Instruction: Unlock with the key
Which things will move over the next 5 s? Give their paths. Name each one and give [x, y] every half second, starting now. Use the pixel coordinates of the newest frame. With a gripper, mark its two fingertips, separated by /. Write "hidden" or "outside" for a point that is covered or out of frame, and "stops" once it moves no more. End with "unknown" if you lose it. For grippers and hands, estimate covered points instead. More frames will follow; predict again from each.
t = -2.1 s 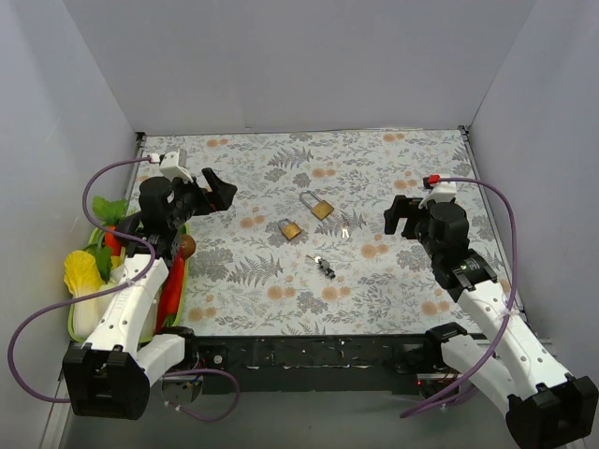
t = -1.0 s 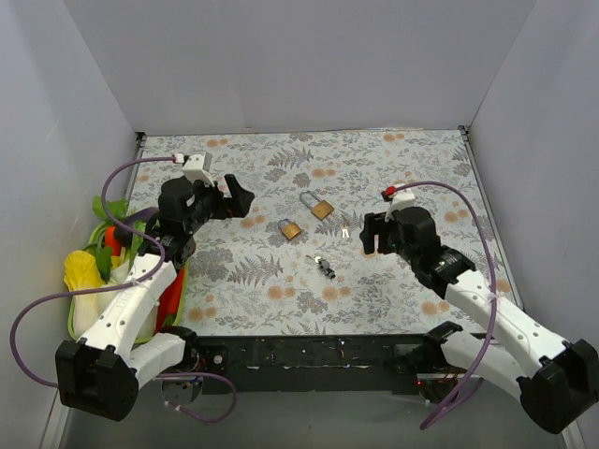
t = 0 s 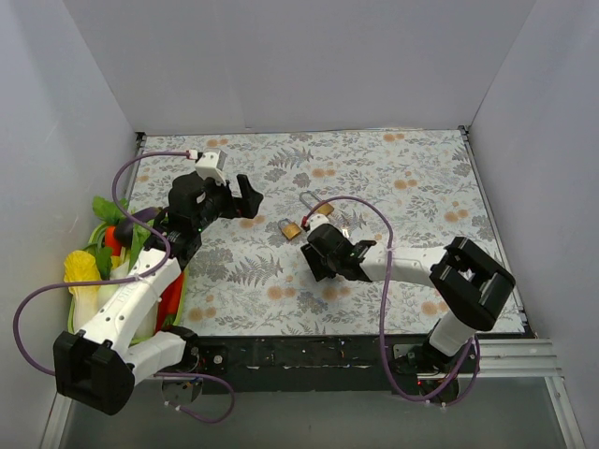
robot's left gripper: [233, 191]/[262, 195] [231, 191]/[260, 195] [244, 194]/[270, 203] [277, 219]/[286, 242] [289, 231]/[286, 254] [299, 242]/[292, 265] [304, 255]/[296, 270] [302, 262]/[299, 267] [305, 262]/[305, 262] [306, 252]/[306, 252] [303, 264]/[303, 264]
robot's right gripper: [314, 270]/[330, 261] [320, 265]/[328, 260] [327, 252]/[335, 247] [324, 253]/[332, 248] [310, 251]/[314, 244] [301, 249]/[304, 241] [298, 244]/[301, 236] [301, 242]/[305, 234] [303, 241]/[307, 234] [310, 244]/[315, 237] [315, 254]/[332, 235]

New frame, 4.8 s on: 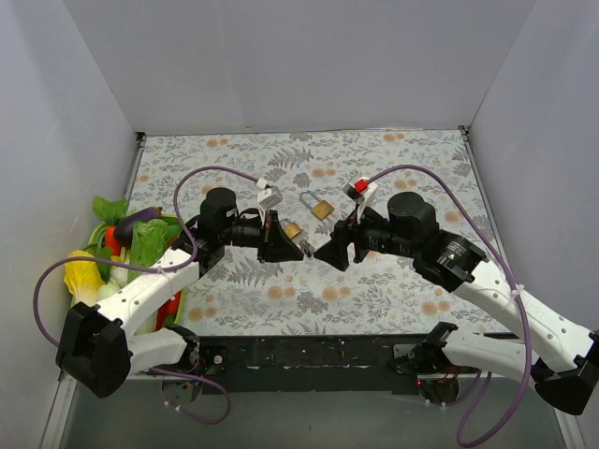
key with dark figurine keychain: [305, 249] [299, 265] [300, 272] hidden hidden hidden [336, 266] [339, 264] [346, 265] [352, 266] [351, 272]
robot's left gripper: [305, 257]/[305, 257] [300, 276]/[300, 276] [301, 283]/[301, 283] [301, 286]/[301, 286] [301, 287]/[301, 287] [302, 283]/[302, 286] [296, 265]/[307, 278] [280, 237]/[303, 231] stops
robot's right gripper: [314, 253]/[330, 236] [308, 263]/[322, 244] [298, 276]/[305, 260] [296, 277]/[298, 270] [299, 276]/[300, 272] [301, 274]/[303, 270] [319, 260]/[322, 257] [335, 255]/[338, 252] [341, 255]/[345, 252] [347, 256]/[351, 253] [348, 261]/[351, 258]

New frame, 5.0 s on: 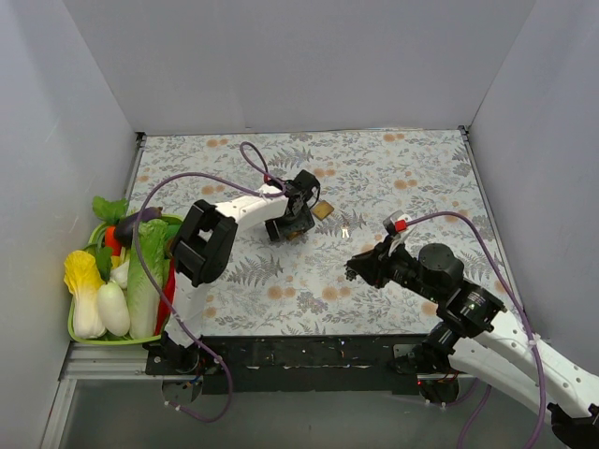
small brass padlock: [289, 228] [289, 228] [291, 229] [293, 231] [298, 239] [312, 240] [324, 238] [323, 233] [296, 257] stops
key with dark figurine keychain: [351, 271] [351, 276] [349, 278] [347, 279] [344, 279] [338, 272] [342, 259] [344, 250] [343, 252] stops
robot's left gripper: [281, 239]/[303, 231] [283, 231]/[302, 225] [283, 231]/[301, 226] [286, 232]/[299, 228] [291, 236]/[303, 231] [307, 248]/[317, 239] [326, 242]/[334, 232] [324, 235]/[332, 225] [294, 262]/[303, 252] [285, 262]/[295, 252] [282, 263]/[302, 241]
robot's right gripper: [348, 261]/[351, 258] [346, 266]/[349, 263] [344, 268]/[348, 265] [344, 270]/[347, 267] [343, 269]/[346, 266] [334, 264]/[337, 261] [337, 249]/[341, 246] [342, 239]/[346, 237] [340, 242]/[345, 240] [342, 246]/[346, 244] [343, 247]/[347, 245]

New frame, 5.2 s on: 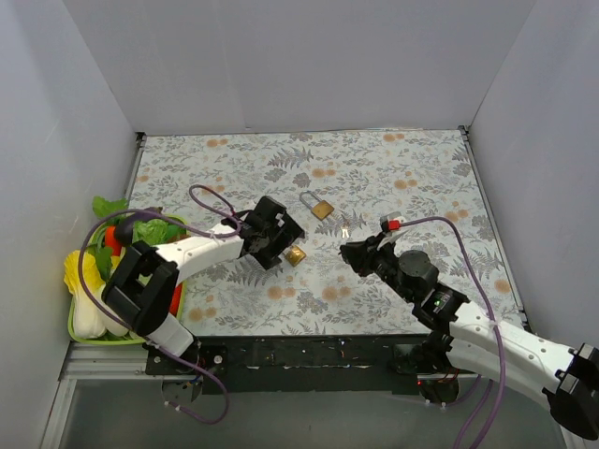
key with dark figurine keychain: [344, 255] [336, 236] [330, 245] [329, 246] [330, 253] [330, 263] [321, 277] [319, 284] stops
robot's left gripper: [282, 259]/[303, 237] [293, 229]/[309, 226] [324, 244]/[328, 245] [331, 248]/[331, 249] [331, 247]/[331, 247] [324, 267]/[324, 267] [316, 281]/[316, 281] [312, 287]/[312, 287] [311, 288]/[311, 288] [310, 289]/[310, 289] [304, 261]/[319, 278]
robot's right gripper: [342, 245]/[346, 243] [333, 225]/[336, 223] [328, 229]/[330, 227] [328, 233]/[329, 231] [327, 235]/[329, 233] [324, 246]/[333, 232] [322, 274]/[323, 261] [319, 279]/[320, 268] [315, 282]/[315, 278] stops

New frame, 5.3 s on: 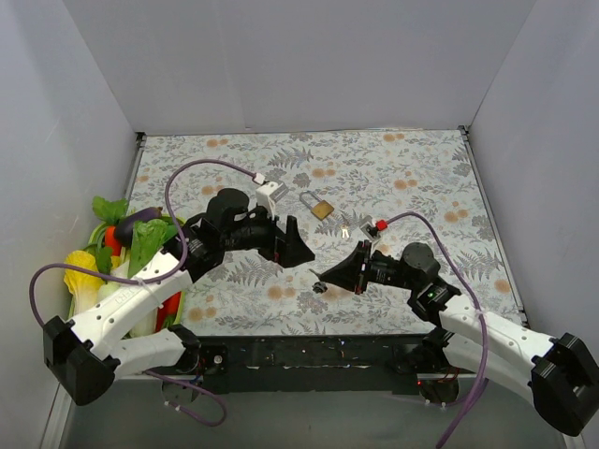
small brass padlock: hidden [294, 254] [294, 254] [294, 254] [294, 254] [300, 253] stops
key with dark figurine keychain: [319, 283] [330, 270] [340, 268] [343, 268] [346, 269] [346, 271] [340, 274] [332, 282] [323, 280] [317, 274] [316, 274]
robot's left gripper: [295, 244]/[315, 256] [277, 261]/[303, 248] [281, 258]/[305, 241] [283, 261]/[304, 247] [282, 260]/[300, 248] [292, 255]/[303, 248] [301, 252]/[311, 243] [293, 252]/[302, 242] [298, 250]/[306, 241] stops
robot's right gripper: [321, 275]/[321, 275] [332, 260]/[332, 260] [339, 259]/[339, 259] [345, 259]/[345, 259] [347, 260]/[347, 260] [347, 262]/[347, 262] [342, 263]/[342, 263] [332, 274]/[332, 274] [321, 269]/[321, 269] [318, 267]/[318, 267] [317, 264]/[317, 264]

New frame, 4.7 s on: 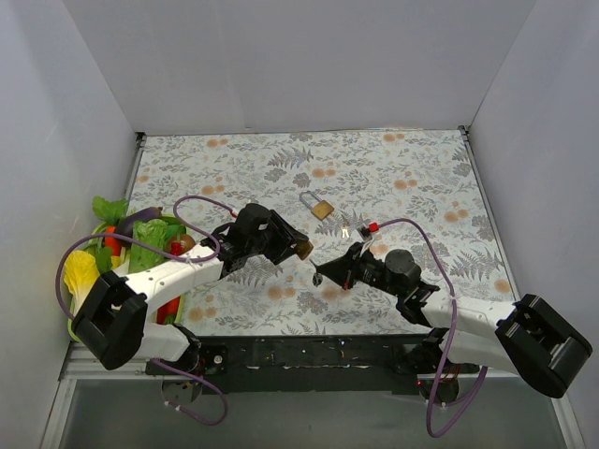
robot's right gripper: [318, 267]/[318, 267] [316, 263]/[316, 263] [315, 264]/[315, 264] [314, 264]/[314, 264] [313, 263]/[313, 263] [312, 261]/[312, 261] [311, 259]/[311, 259] [310, 256]/[310, 256] [311, 254]/[311, 254] [312, 253]/[312, 253] [316, 251]/[316, 251]

